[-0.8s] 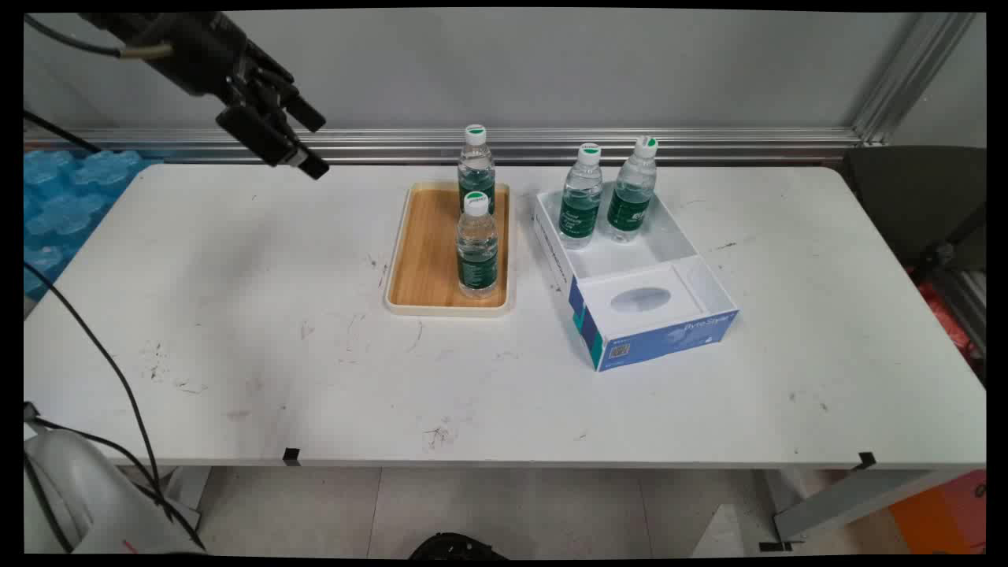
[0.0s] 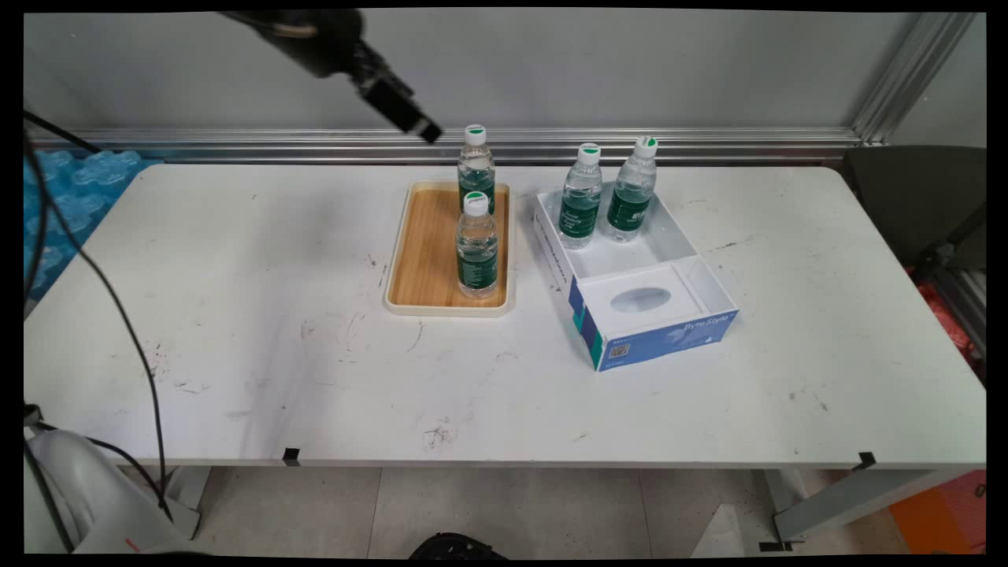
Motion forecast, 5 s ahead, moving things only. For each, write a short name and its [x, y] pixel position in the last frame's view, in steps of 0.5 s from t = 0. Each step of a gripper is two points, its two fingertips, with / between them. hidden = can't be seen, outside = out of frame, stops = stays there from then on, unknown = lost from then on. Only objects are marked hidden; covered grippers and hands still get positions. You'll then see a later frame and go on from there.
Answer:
clear water bottle with green label: [581, 198] [581, 198] [581, 198] [581, 198] [581, 197] [582, 193] [584, 160] [584, 112] [549, 74] [466, 59] [402, 70]
black robot gripper: [435, 137]/[411, 96] [511, 160]/[494, 128] [564, 183]/[551, 156] [587, 199]/[572, 170] [599, 206]/[587, 183] [600, 200]/[592, 182] [603, 167]/[594, 150] [604, 121]/[595, 104] [568, 79]/[560, 64] [482, 60]/[476, 45] [416, 76]/[415, 59]

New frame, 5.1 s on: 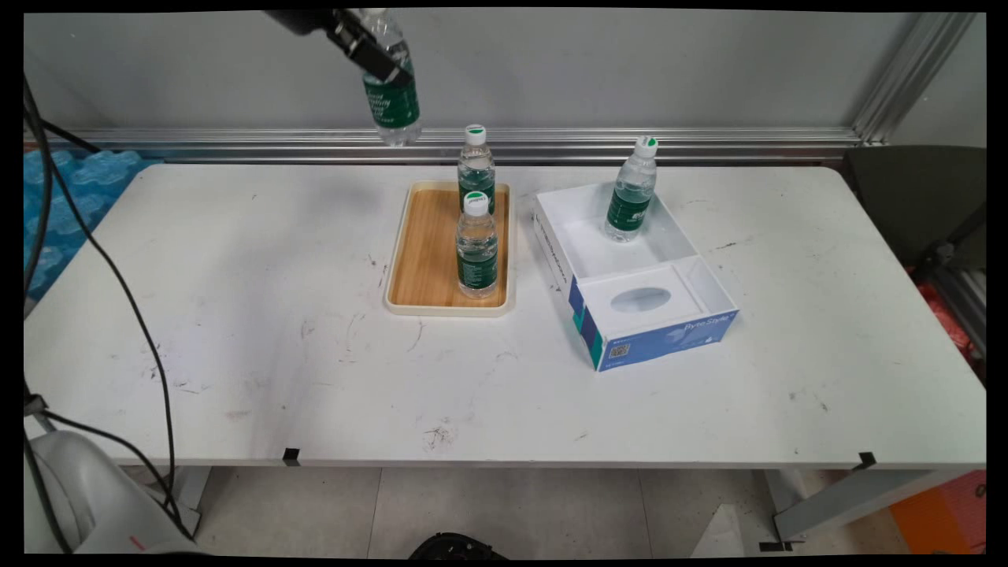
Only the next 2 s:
clear water bottle with green label: [389, 76] [389, 111] [403, 135] [419, 159] [430, 176]
black robot gripper: [403, 83]/[403, 66] [400, 120]/[402, 103] [411, 145]/[413, 128] [423, 169]/[424, 152] [432, 186]/[433, 170]

